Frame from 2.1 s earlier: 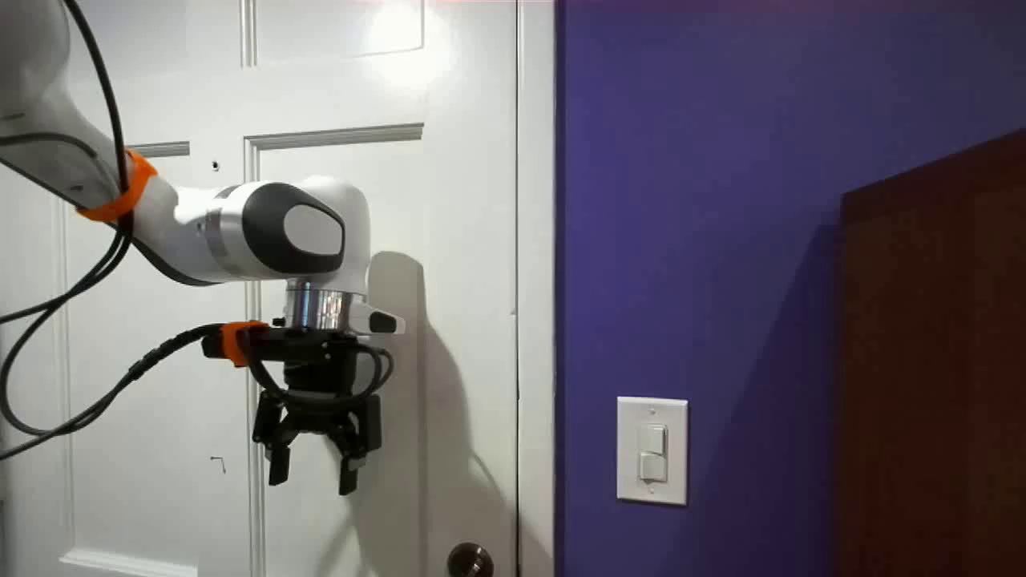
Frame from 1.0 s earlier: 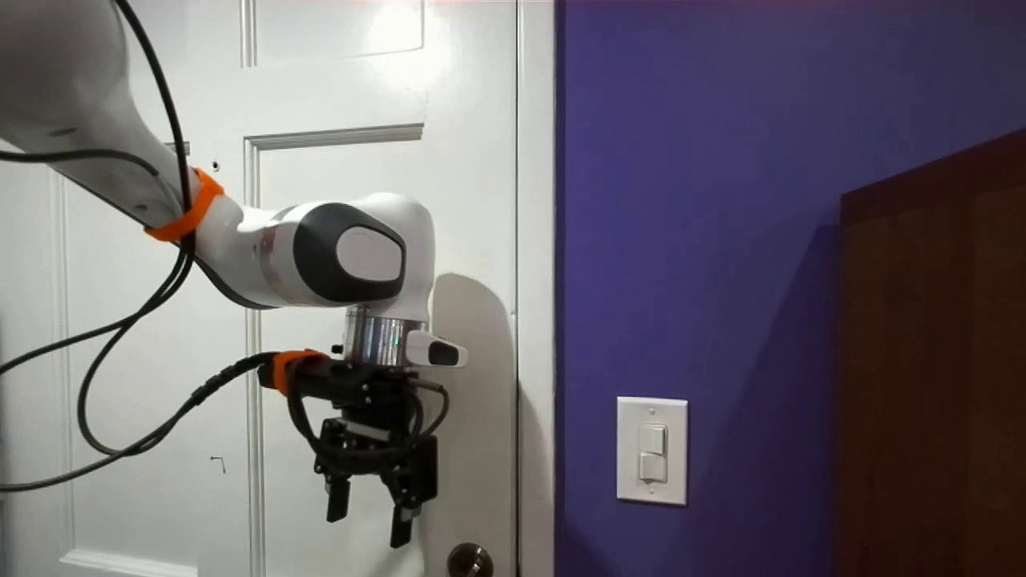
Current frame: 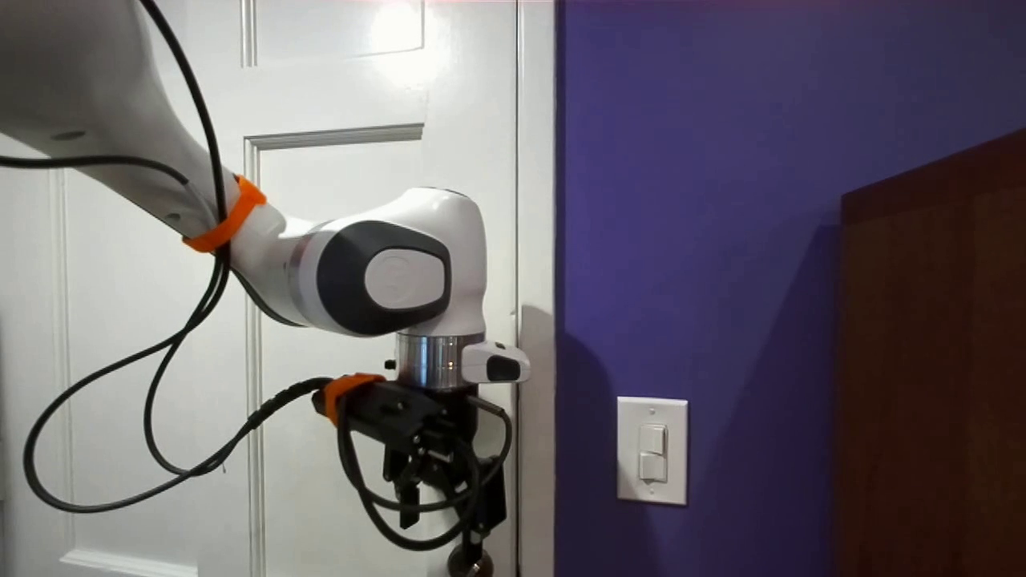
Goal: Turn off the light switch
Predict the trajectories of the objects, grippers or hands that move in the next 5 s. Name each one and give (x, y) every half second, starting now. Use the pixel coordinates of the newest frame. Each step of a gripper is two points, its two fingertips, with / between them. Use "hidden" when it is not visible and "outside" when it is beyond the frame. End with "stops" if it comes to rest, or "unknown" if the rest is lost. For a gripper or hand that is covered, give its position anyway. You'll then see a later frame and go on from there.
gripper: (470, 560)/(412, 526) (529, 573)/(471, 529) (591, 560)/(536, 502) (603, 559)/(550, 499) (629, 548)/(574, 484) (641, 522)/(613, 488) (645, 503)/(644, 502) (647, 495)/(647, 494) (645, 486)/(645, 486) stops

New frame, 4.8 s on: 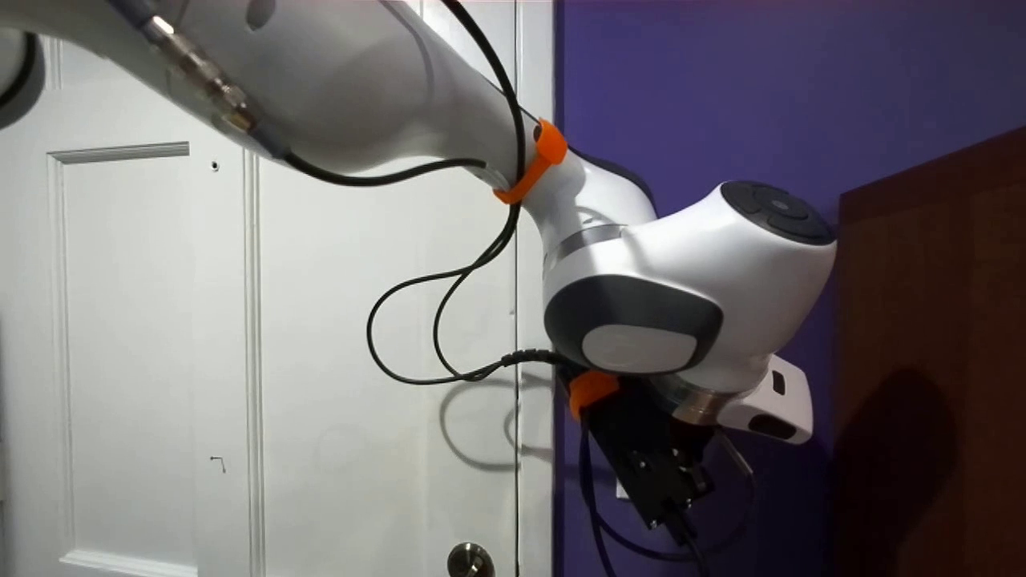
gripper: (641, 481)/(641, 480) (637, 481)/(637, 480) (626, 478)/(625, 477) (635, 491)/(635, 491) (640, 484)/(640, 483) (646, 481)/(646, 480) (644, 482)/(644, 481) (630, 479)/(629, 479) (623, 478)/(622, 477) (643, 476)/(642, 475) (664, 488)/(656, 478)

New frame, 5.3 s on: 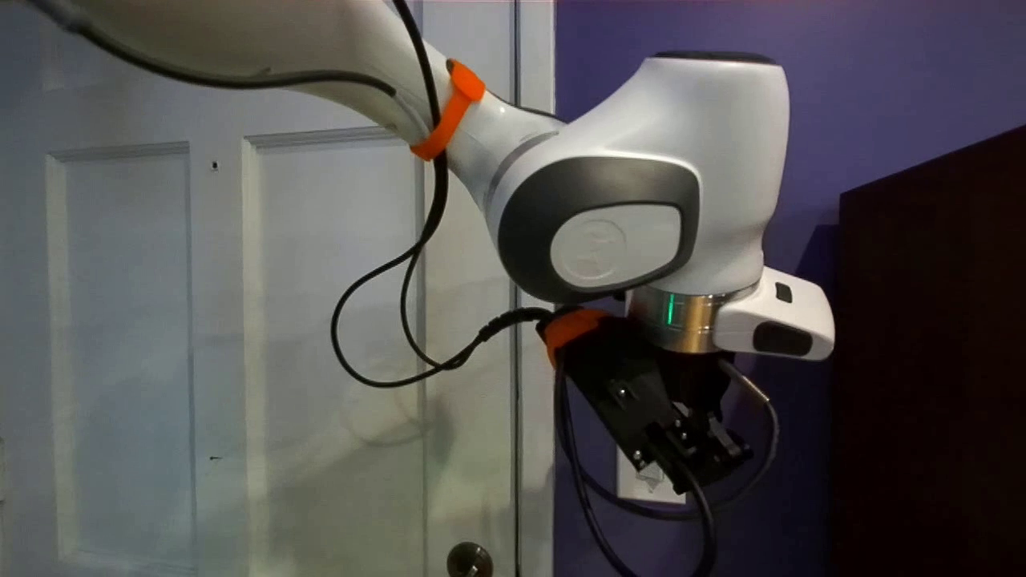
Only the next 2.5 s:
gripper: (683, 491)/(658, 461) (717, 473)/(657, 408) (734, 452)/(665, 381) (723, 444)/(658, 367) (699, 434)/(643, 355) (696, 412)/(642, 335)

